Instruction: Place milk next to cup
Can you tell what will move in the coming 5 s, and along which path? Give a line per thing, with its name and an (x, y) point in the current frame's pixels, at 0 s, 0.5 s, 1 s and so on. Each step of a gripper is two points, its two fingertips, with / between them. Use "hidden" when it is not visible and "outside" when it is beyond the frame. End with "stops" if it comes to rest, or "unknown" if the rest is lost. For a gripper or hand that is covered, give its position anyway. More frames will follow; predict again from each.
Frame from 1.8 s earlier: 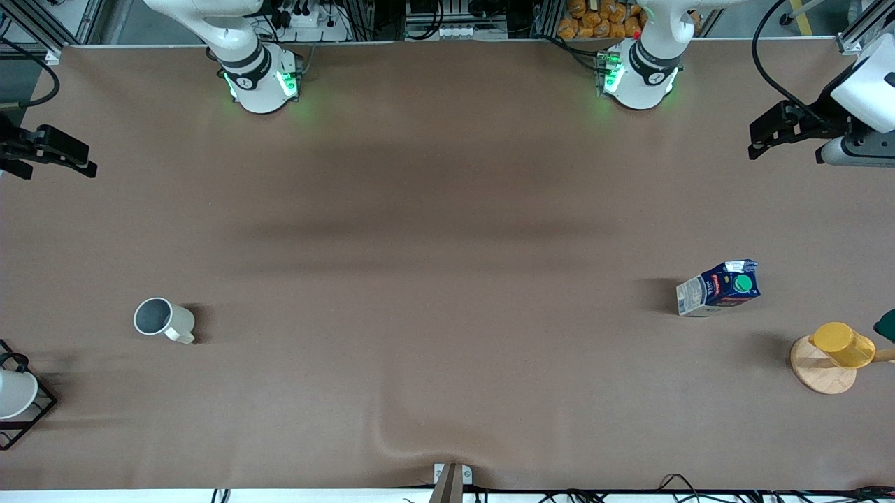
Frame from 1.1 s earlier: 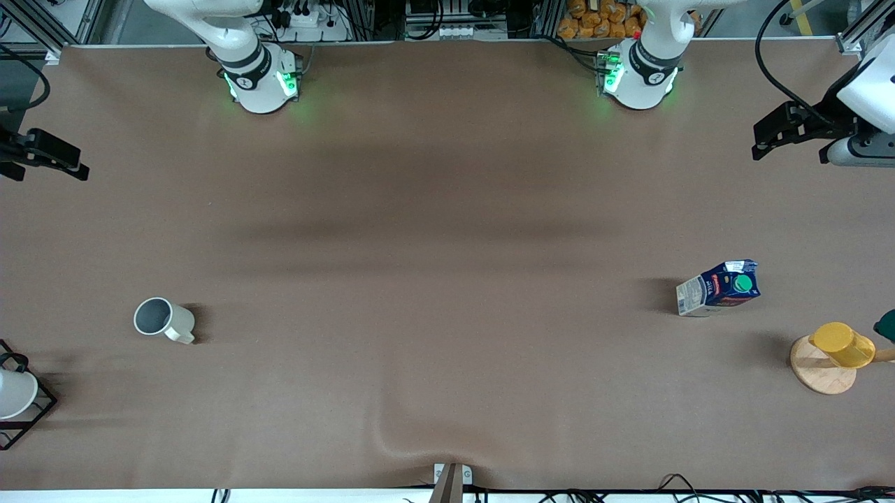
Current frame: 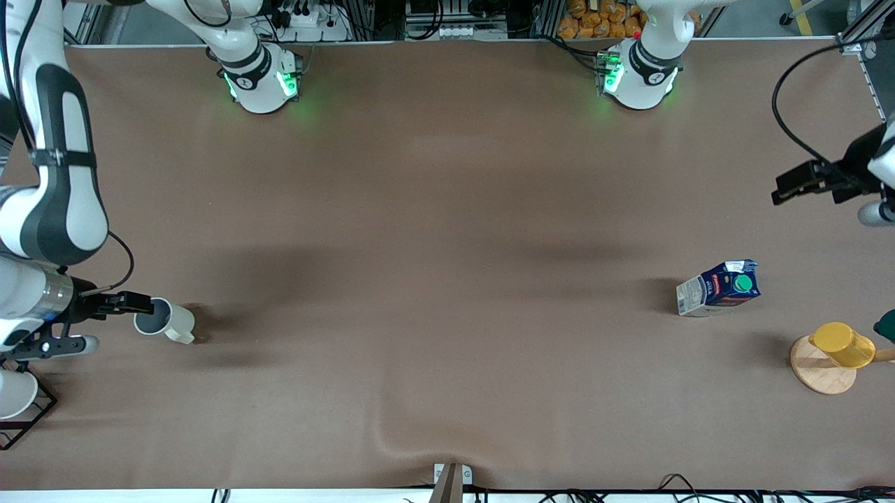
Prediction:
white mug with grey interior: (164, 320) (164, 320) (164, 320) (164, 320) (166, 327) (178, 337) (215, 342) (301, 328) (379, 291) (438, 262) (442, 260)
blue and white milk carton: (717, 288) (717, 288) (717, 288) (717, 288) (718, 288) (727, 289) (761, 264) (765, 257) (764, 257) (761, 256) (744, 252)
robot's left gripper: (777, 201)/(832, 199) (775, 261)/(823, 258) (732, 292)/(775, 289) (723, 282)/(766, 281) (706, 284)/(744, 282) (726, 286)/(745, 285) (769, 258)/(787, 256) (772, 252)/(790, 249) (773, 251)/(791, 249) (770, 251)/(788, 249) (754, 247)/(773, 245)
robot's right gripper: (105, 315)/(150, 310) (102, 341)/(143, 324) (118, 338)/(156, 319) (132, 338)/(160, 324) (148, 334)/(149, 333) (160, 347)/(162, 346) (193, 358)/(194, 356) (289, 340)/(291, 339) (403, 288)/(405, 287) (420, 269)/(421, 268) (428, 261)/(430, 261)

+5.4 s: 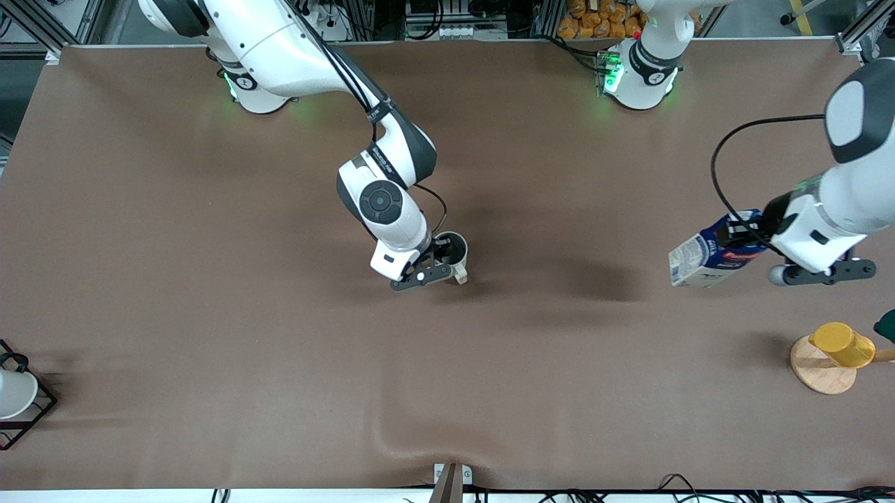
blue and white milk carton: (716, 250) (614, 213) (537, 196) (489, 202) (443, 208) (438, 213) stops
robot's left gripper: (722, 242)/(740, 241) (638, 203)/(656, 201) (496, 169)/(514, 165) (442, 178)/(458, 175) (433, 201)/(448, 198) (435, 210)/(453, 207) (423, 215)/(459, 209) (453, 206)/(499, 195) (592, 199)/(645, 184) (715, 169)/(778, 164) (798, 140)/(867, 141)
robot's right gripper: (421, 264)/(439, 258) (337, 273)/(380, 266) (181, 276)/(227, 266) (78, 213)/(132, 206) (45, 192)/(100, 187) (30, 179)/(88, 174) (2, 161)/(61, 157) (22, 158)/(80, 156) stops

